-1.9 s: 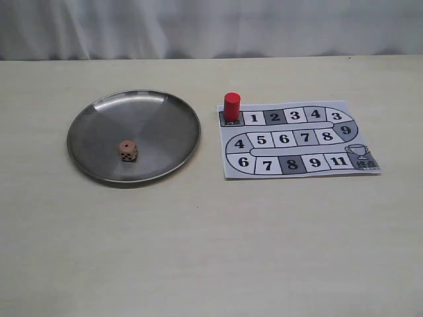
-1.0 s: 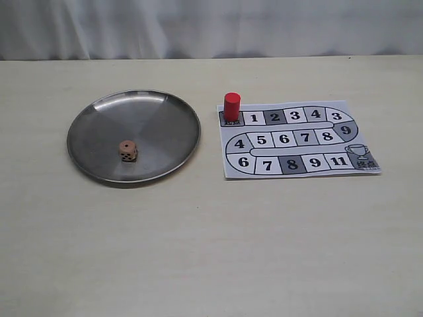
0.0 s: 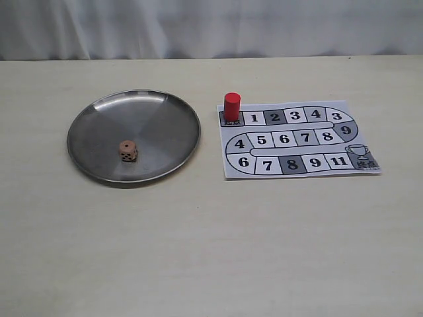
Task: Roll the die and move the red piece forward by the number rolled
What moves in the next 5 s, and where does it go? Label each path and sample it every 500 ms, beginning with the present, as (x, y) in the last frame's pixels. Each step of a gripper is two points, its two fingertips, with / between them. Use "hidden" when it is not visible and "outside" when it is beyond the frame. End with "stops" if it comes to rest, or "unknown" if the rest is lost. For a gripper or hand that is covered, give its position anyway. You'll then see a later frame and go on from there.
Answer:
wooden die: (128, 151) (128, 151) (128, 151) (128, 151) (128, 151) hidden (186, 62) (298, 103) (292, 117) (268, 134) (273, 144)
robot's right gripper: outside outside (315, 164)/(319, 163) (132, 137)/(167, 122) (119, 154)/(138, 143) (120, 155)/(139, 144) (174, 62)/(195, 53) (286, 99)/(307, 98) (289, 106)/(309, 105) (277, 99)/(318, 96) (276, 98)/(318, 96)

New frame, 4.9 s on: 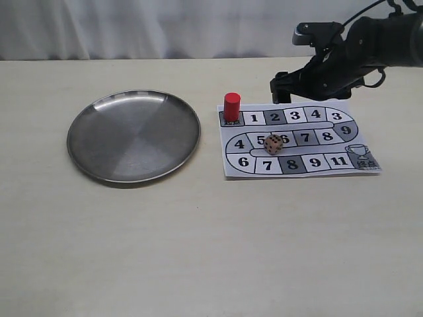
red cylindrical game piece: (231, 107) (231, 107) (231, 107) (231, 107) (231, 107) (231, 107) (231, 107) (231, 107) (231, 107) (233, 101) (245, 75)
robot's right gripper: (276, 98)/(318, 96) (298, 90)/(304, 90) (302, 111)/(304, 111) (291, 155)/(293, 154) (277, 154)/(279, 154) (277, 154)/(279, 154) (262, 87)/(270, 86) (214, 92)/(249, 80) (218, 112)/(238, 104) (221, 111)/(236, 105) (247, 38)/(266, 34)

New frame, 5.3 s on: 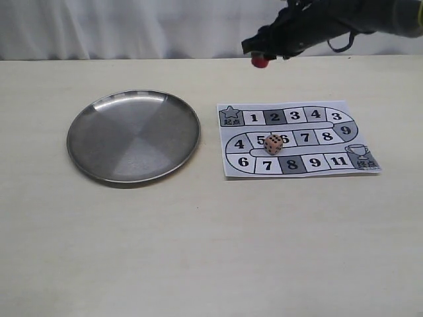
red cylindrical game piece: (260, 55) (257, 102) (263, 95) (285, 49) (280, 107) (288, 108) (295, 109) (299, 110) (307, 81) (316, 55) (316, 94)
robot's right gripper: (252, 56)/(270, 52) (248, 112)/(264, 108) (250, 107)/(265, 102) (276, 52)/(294, 47) (270, 111)/(286, 106) (288, 22)/(307, 17) (295, 85)/(312, 81) (289, 115)/(306, 112) (291, 103)/(308, 100) (307, 43)/(326, 40) (307, 113)/(324, 111)

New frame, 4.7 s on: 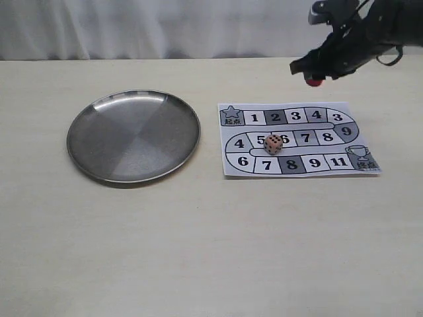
red cylindrical game piece: (315, 73) (317, 108) (318, 109) (350, 59) (347, 84) (350, 86) (361, 71) (349, 126) stops
robot's right gripper: (306, 74)/(325, 71) (306, 113)/(324, 110) (307, 112)/(324, 110) (341, 44)/(362, 42) (331, 117)/(349, 116) (328, 114)/(346, 114) (363, 39)/(386, 37) (337, 131)/(356, 129) (337, 129)/(356, 128) (334, 101)/(375, 102) outside

